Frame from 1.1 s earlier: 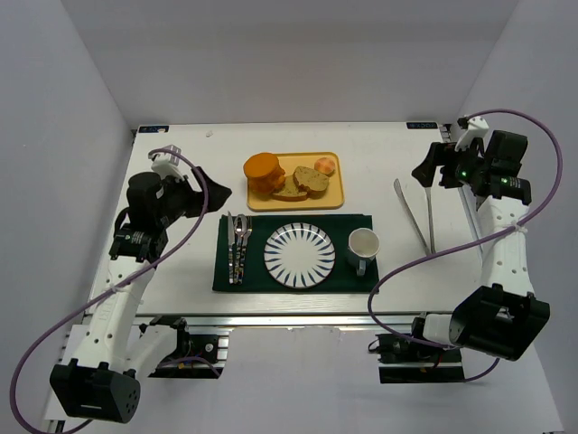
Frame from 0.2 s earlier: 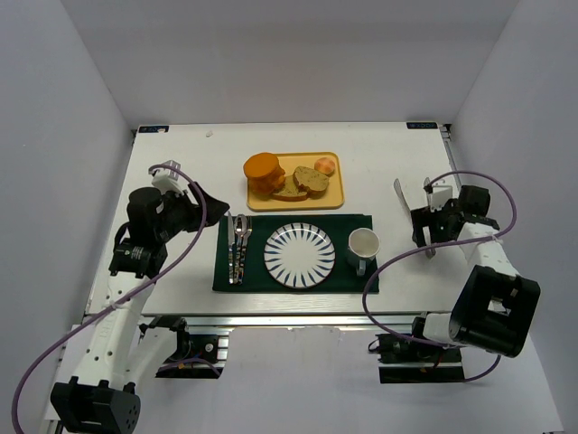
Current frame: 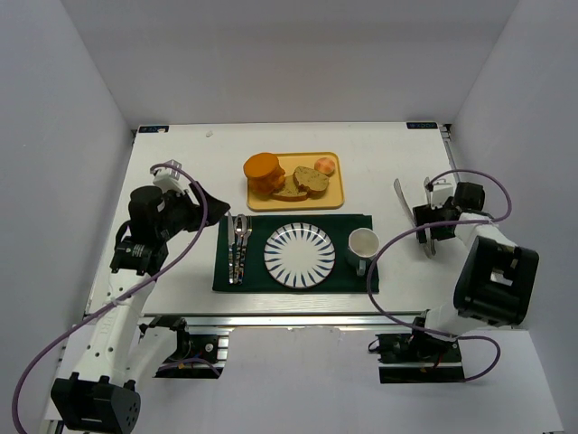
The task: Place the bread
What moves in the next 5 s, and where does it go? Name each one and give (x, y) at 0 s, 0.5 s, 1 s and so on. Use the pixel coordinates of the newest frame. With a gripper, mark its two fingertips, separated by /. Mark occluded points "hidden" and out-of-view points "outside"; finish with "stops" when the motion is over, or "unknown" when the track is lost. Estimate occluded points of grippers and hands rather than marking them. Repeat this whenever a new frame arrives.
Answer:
metal tongs: (420, 217) (423, 213) (420, 191) (355, 170) (332, 182) (330, 186) (330, 188) (333, 186) (340, 243) (340, 233) (344, 186)
seeded bread slice: (311, 180) (311, 180) (311, 180) (311, 180) (311, 180) (310, 180) (308, 178) (299, 170) (300, 238) (300, 247) (300, 247)
robot's right gripper: (419, 236)/(445, 231) (420, 228)/(438, 225) (421, 214)/(424, 214) (361, 183)/(367, 177) (334, 195)/(341, 187) (336, 196)/(343, 186) (341, 197)/(344, 193) (345, 194)/(347, 189) (354, 252)/(355, 247) (349, 257)/(352, 246) (350, 195)/(356, 189)

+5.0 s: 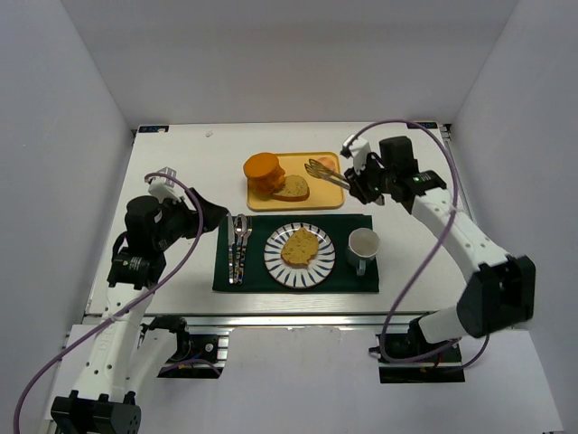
metal tongs: (344, 182) (342, 178) (342, 177) (345, 177) (344, 199) (339, 241) (336, 251) (335, 258) (328, 245) (373, 210) (409, 209)
small round bun: (325, 166) (325, 166) (325, 166) (322, 166) (312, 187) (297, 234) (295, 248) (293, 253) stops
robot's right gripper: (350, 192)/(356, 186) (351, 185)/(360, 174) (352, 186)/(360, 175) (357, 187)/(359, 183) (357, 184)/(360, 180) (354, 250)/(355, 246) (350, 259)/(352, 250) (349, 268)/(351, 253) (342, 255)/(345, 245) (407, 186)/(411, 185) (405, 223)/(418, 222)

